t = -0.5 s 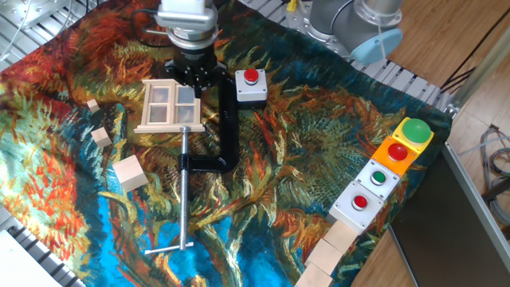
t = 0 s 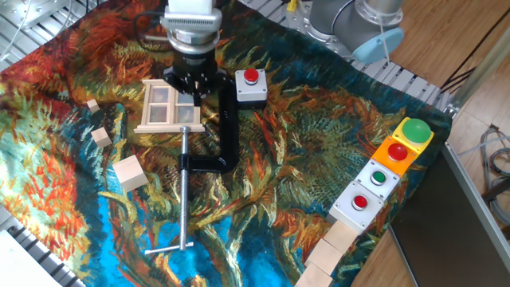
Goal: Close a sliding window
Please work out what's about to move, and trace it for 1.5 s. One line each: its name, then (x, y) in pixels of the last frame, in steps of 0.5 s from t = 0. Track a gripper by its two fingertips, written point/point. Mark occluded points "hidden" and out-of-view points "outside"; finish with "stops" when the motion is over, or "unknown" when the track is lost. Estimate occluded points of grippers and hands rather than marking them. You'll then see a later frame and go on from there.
gripper: (199, 103)/(198, 103) (203, 117)/(202, 117) (200, 138)/(199, 138) (201, 158)/(200, 158)

